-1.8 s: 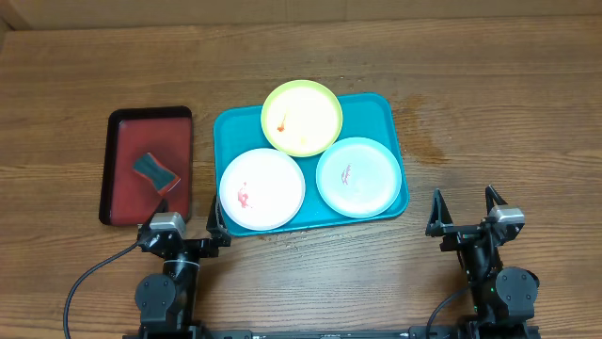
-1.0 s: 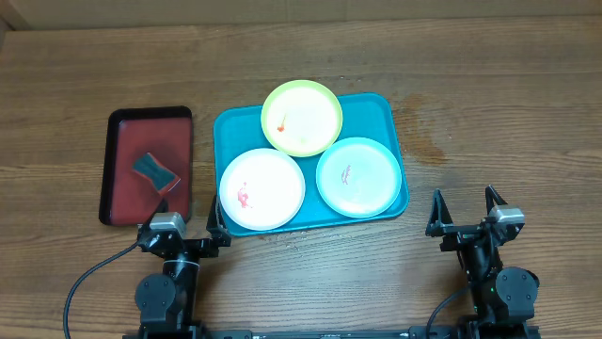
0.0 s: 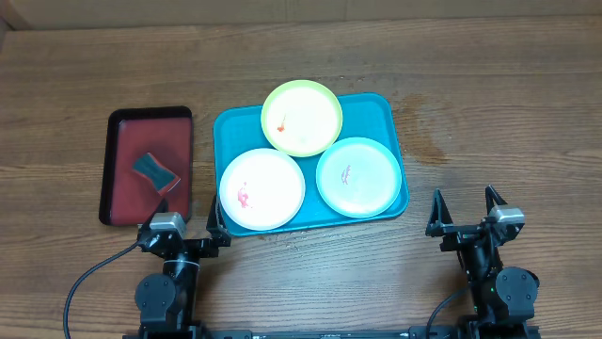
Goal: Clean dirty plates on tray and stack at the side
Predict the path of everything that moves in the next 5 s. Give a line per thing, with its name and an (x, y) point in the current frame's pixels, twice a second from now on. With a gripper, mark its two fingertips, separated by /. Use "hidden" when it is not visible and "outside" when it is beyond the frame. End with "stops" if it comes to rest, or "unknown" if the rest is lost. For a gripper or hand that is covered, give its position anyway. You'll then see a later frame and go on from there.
robot's left gripper: (167, 201)/(214, 197) (167, 201)/(214, 197) (167, 201)/(214, 197) (167, 201)/(214, 197) (167, 201)/(214, 197) (167, 201)/(214, 197) (167, 201)/(214, 197) (167, 201)/(214, 197) (177, 200)/(220, 197) (189, 184)/(219, 202) (132, 184)/(184, 172)

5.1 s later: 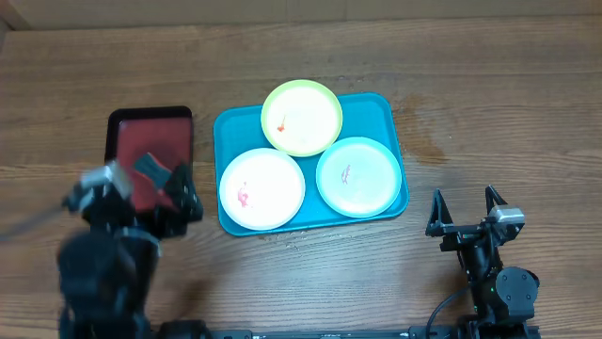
robot's left gripper: (129, 176)/(182, 160) (94, 163)/(145, 132) (98, 175)/(137, 143) (132, 182)/(164, 155) (135, 182)/(162, 160) (140, 181)/(154, 169) (153, 195)/(173, 178) (147, 193)/(176, 168) (141, 175)/(146, 171) (141, 196)/(173, 169) (160, 187)/(174, 174)

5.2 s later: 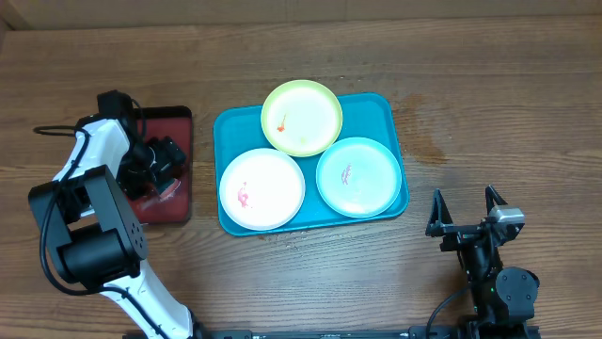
robot's left gripper: (146, 192)/(178, 164) (144, 179)/(151, 173) (163, 195)/(176, 183) (143, 198)/(176, 171) (146, 180)/(147, 179) (144, 199)/(166, 181) (139, 198)/(172, 171) (138, 177)/(140, 175) (147, 197)/(172, 177) (141, 196)/(171, 172) (145, 186)/(154, 179)

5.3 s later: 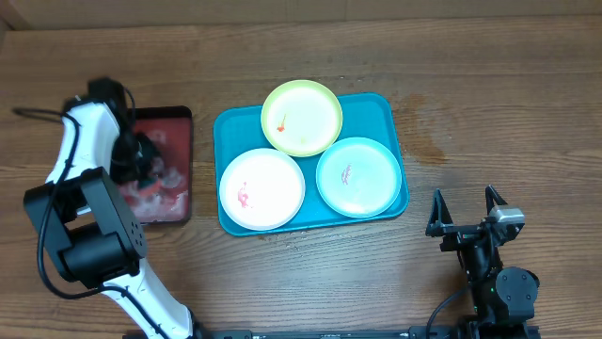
red and dark green sponge: (143, 173) (98, 112) (136, 157) (117, 126) (165, 177) (156, 121) (251, 172) (260, 178) (268, 184) (277, 190) (277, 190)
robot's left gripper: (140, 177)/(140, 177) (88, 93)/(88, 93) (144, 165)/(144, 164) (111, 115)/(111, 115) (169, 178)/(170, 178) (161, 119)/(162, 119) (258, 167)/(259, 167) (271, 187)/(273, 187) (254, 185)/(274, 179) (219, 163)/(264, 146) (220, 190)/(265, 173)
robot's right gripper: (437, 190)/(486, 188) (437, 190)/(486, 188) (437, 190)/(486, 188) (437, 190)/(486, 188) (437, 190)/(486, 188) (437, 190)/(486, 188) (437, 190)/(486, 188) (437, 190)/(486, 188) (437, 190)/(486, 188) (437, 190)/(486, 188) (406, 211)/(434, 192)

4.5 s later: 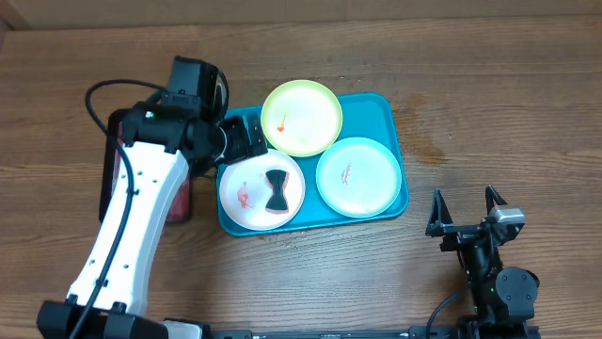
robot's left gripper: (219, 163)/(264, 146) (220, 190)/(265, 173) (225, 190)/(268, 172) (227, 185)/(270, 168) (230, 183)/(266, 169) (228, 181)/(255, 170) (227, 181)/(251, 172) (232, 182)/(250, 175) (246, 181)/(264, 174) (263, 190)/(280, 185) (266, 194)/(281, 190)
robot's right gripper: (437, 190)/(486, 188) (406, 211)/(434, 192) (433, 218)/(463, 181) (403, 174)/(422, 156) (320, 175)/(351, 169) (302, 177)/(320, 175) (295, 172)/(313, 170) (298, 186)/(314, 184) stops

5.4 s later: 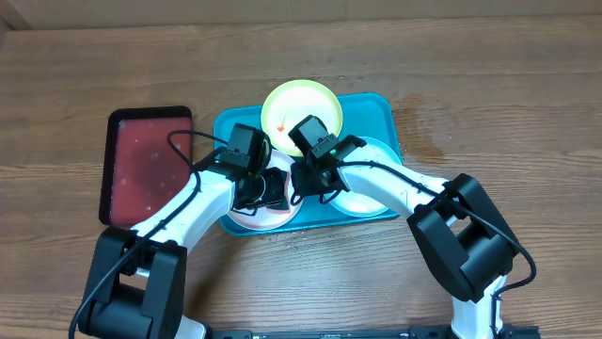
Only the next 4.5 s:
red and dark green sponge: (277, 190) (269, 193) (261, 196) (252, 200) (258, 187) (258, 179) (242, 190) (255, 184) (262, 195) (237, 205)
robot's left gripper: (271, 196)/(281, 193) (260, 195)/(280, 190) (269, 192)/(273, 191) (241, 199)/(241, 199) (237, 172)/(237, 172) (258, 181)/(259, 181) (221, 195)/(221, 195) (255, 182)/(255, 182) (254, 198)/(254, 198) (220, 203)/(220, 203)

